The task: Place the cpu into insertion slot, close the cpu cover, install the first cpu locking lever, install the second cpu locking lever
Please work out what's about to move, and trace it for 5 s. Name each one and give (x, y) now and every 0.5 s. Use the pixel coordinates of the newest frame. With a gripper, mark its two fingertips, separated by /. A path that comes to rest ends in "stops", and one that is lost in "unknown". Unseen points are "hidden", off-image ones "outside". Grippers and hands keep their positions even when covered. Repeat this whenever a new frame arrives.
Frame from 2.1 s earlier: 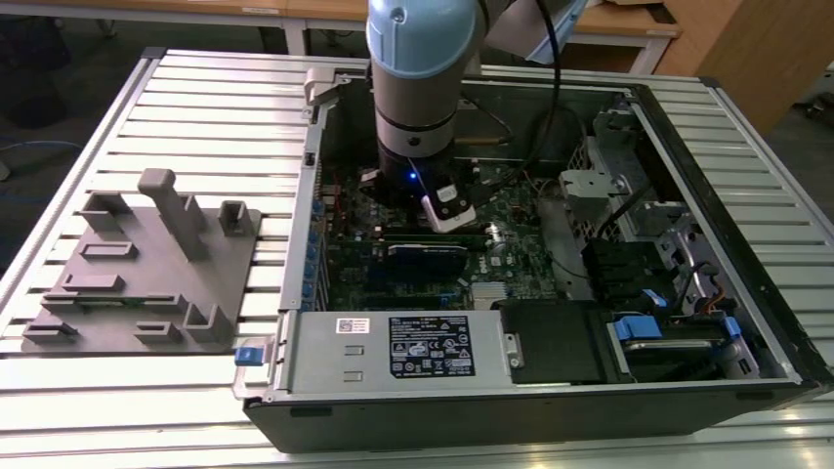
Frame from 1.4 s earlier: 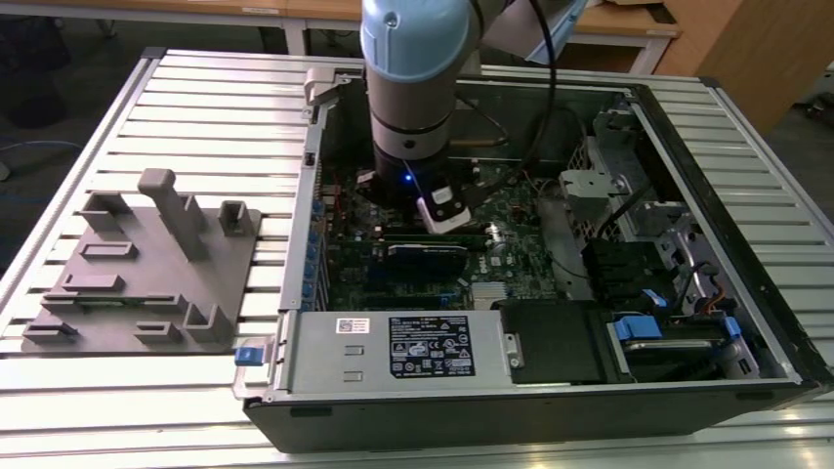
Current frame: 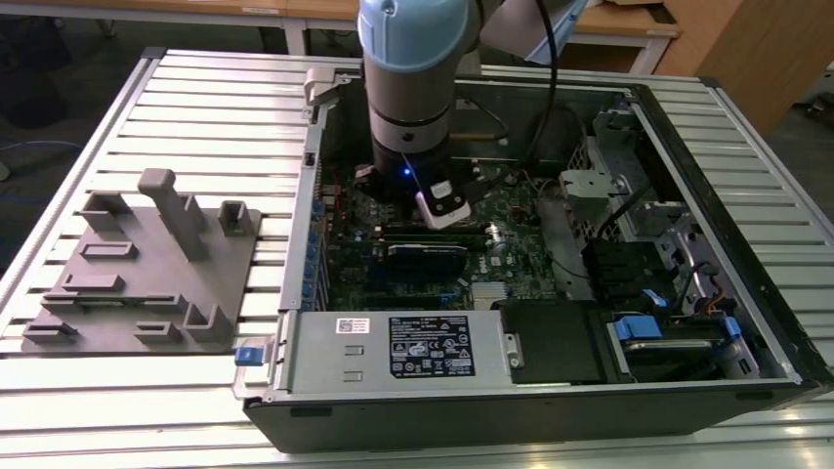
gripper: (409, 220)/(408, 220) (409, 217)/(409, 217) (409, 214)/(409, 214) (409, 214)/(409, 214) (411, 214)/(411, 214) (414, 213)/(414, 213) (415, 212)/(415, 212) (422, 212)/(421, 212) stops

